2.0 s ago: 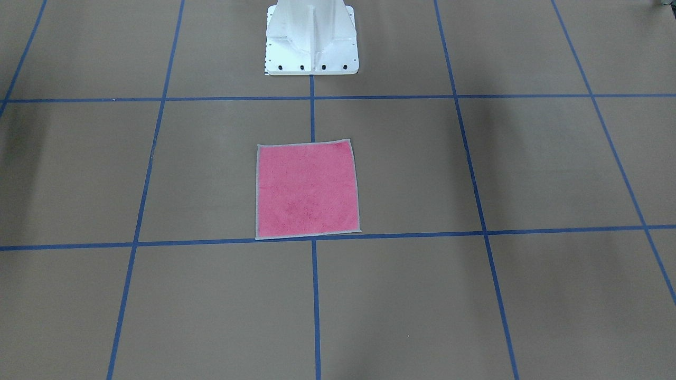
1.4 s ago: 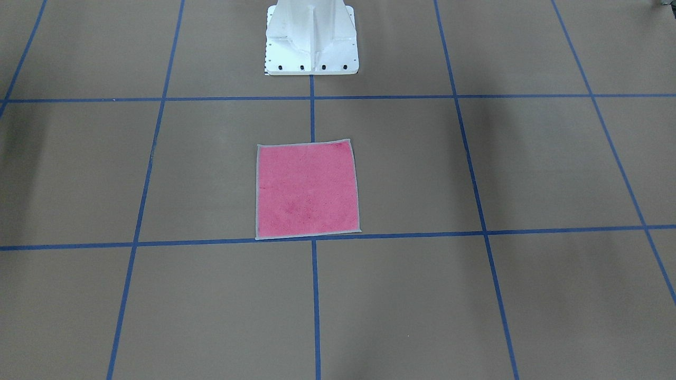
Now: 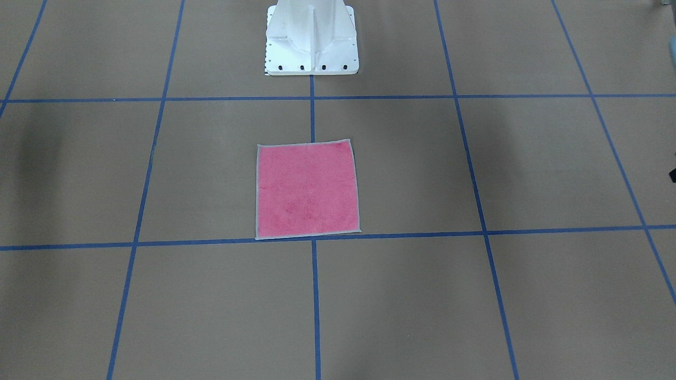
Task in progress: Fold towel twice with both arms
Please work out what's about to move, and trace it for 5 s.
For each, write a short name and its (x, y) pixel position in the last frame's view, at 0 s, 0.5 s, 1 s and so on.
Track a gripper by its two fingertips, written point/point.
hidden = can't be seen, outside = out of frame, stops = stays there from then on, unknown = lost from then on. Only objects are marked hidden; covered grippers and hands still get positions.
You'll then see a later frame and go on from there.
robot's left gripper: outside/(674, 177) (575, 199)/(535, 200) (442, 172)/(412, 177) (374, 146)/(346, 152) (355, 136)/(329, 140) (354, 136)/(330, 140) (350, 138)/(334, 141) (349, 141)/(337, 143) (344, 144)/(344, 144) stops
robot's right gripper: outside (11, 222)/outside (109, 212)/(65, 221) (169, 191)/(133, 197) (193, 179)/(159, 185) (206, 170)/(172, 177) (215, 163)/(182, 171) (219, 160)/(185, 168) (226, 156)/(193, 163) (245, 154)/(213, 157) (267, 151)/(236, 153)

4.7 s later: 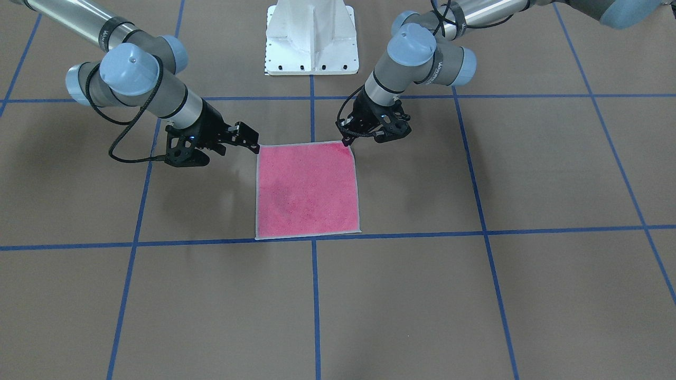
robot's right gripper: (257, 153)/(226, 155) (269, 150)/(239, 152) (270, 147)/(247, 149) (271, 146)/(248, 147) (272, 147)/(250, 148) (272, 148)/(251, 149) (272, 149)/(252, 150) (271, 150)/(254, 151) (268, 151)/(258, 152) (264, 150)/(264, 150) (261, 154)/(260, 154)

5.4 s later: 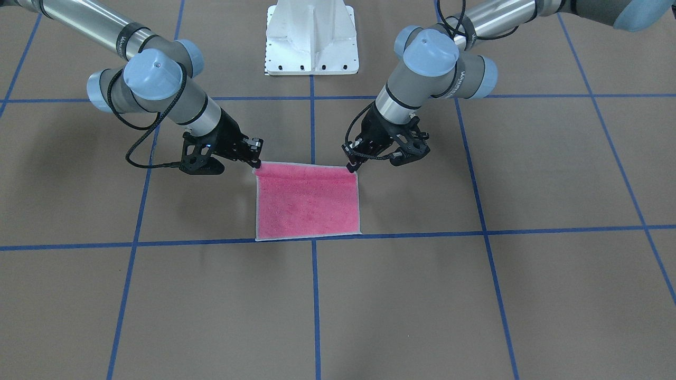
pink and grey towel: (307, 199) (307, 203) (307, 207) (307, 211) (307, 212) stops
robot's left gripper: (350, 170)/(350, 170) (347, 185)/(347, 185) (350, 190)/(350, 190) (355, 196)/(355, 196) (359, 201)/(359, 201) (355, 210)/(355, 210) (353, 215)/(353, 215) (357, 212)/(347, 217) (369, 207)/(341, 221) (393, 214)/(365, 231) (406, 217)/(379, 235)
robot's right gripper: (259, 167)/(259, 167) (266, 189)/(266, 189) (263, 207)/(263, 207) (262, 214)/(262, 214) (266, 221)/(265, 221) (263, 224)/(263, 224) (262, 225)/(262, 225) (265, 227)/(257, 226) (272, 230)/(242, 225) (272, 223)/(239, 214) (269, 214)/(237, 203)

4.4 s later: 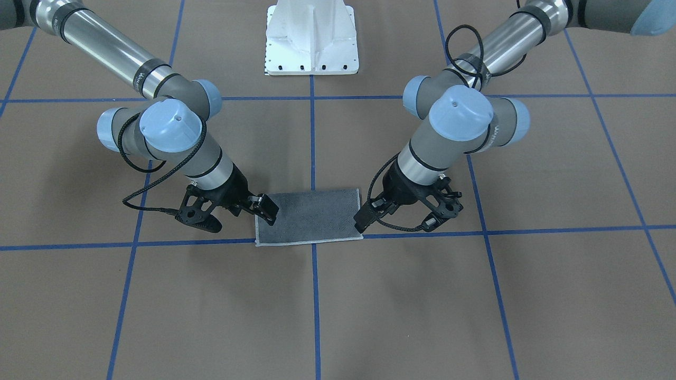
pink and grey towel: (308, 216) (308, 216) (308, 216) (308, 216) (307, 216) (306, 211) (313, 193) (329, 177) (337, 174) stops
robot's left gripper: (387, 213)/(359, 229) (405, 217)/(377, 235) (408, 217)/(380, 235) (408, 218)/(381, 236) (408, 218)/(381, 236) (410, 219)/(383, 237) (414, 221)/(387, 240) (420, 221)/(393, 240) (421, 221)/(395, 241) (420, 221)/(393, 240) (405, 215)/(379, 233)
robot's right gripper: (274, 224)/(241, 216) (268, 217)/(235, 205) (277, 205)/(245, 194) (276, 204)/(249, 194) (270, 203)/(255, 197) (260, 190)/(259, 189) (294, 151)/(293, 151) (338, 134)/(337, 134) (356, 134)/(355, 134) (366, 132)/(348, 133) (325, 157)/(290, 157)

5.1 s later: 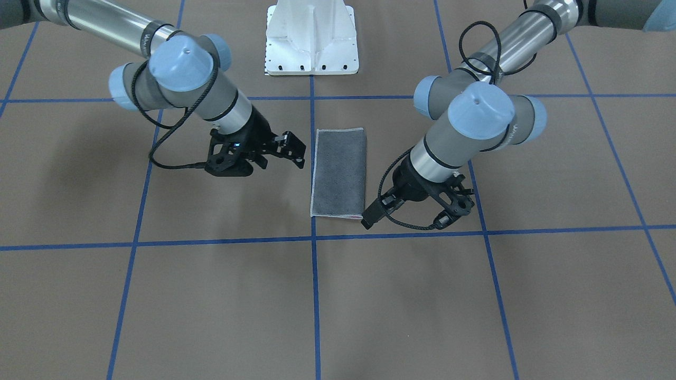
robot's left gripper: (395, 209)/(368, 227) (354, 183)/(328, 198) (345, 174)/(320, 188) (352, 177)/(327, 192) (357, 179)/(333, 193) (359, 180)/(334, 194) (362, 182)/(337, 196) (370, 185)/(345, 200) (385, 177)/(360, 190) (385, 153)/(361, 162) (376, 141)/(351, 149)
robot's right gripper: (307, 165)/(272, 166) (239, 194)/(202, 198) (227, 201)/(191, 204) stops

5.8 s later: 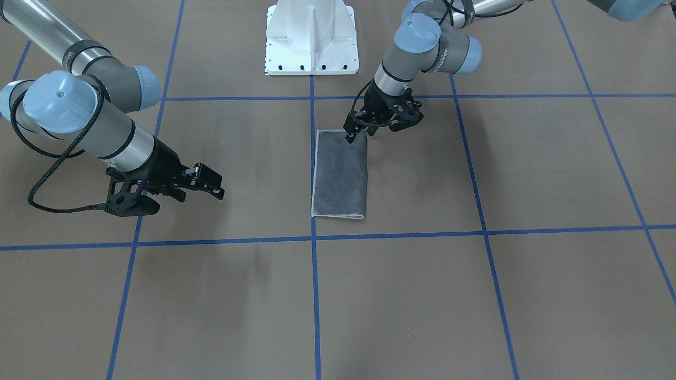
pink and grey towel: (339, 174) (340, 174) (340, 173) (339, 171) (339, 176) (342, 195) (342, 206) (340, 211) (340, 213) stops
robot's left gripper: (368, 135)/(348, 142) (364, 136)/(348, 141) (356, 137)/(352, 138) (344, 128)/(344, 129) (342, 142)/(342, 142) (354, 172)/(353, 173) (337, 190)/(337, 190) (334, 209)/(333, 209) (341, 222)/(340, 223) (345, 226)/(344, 226) (348, 229)/(346, 230)

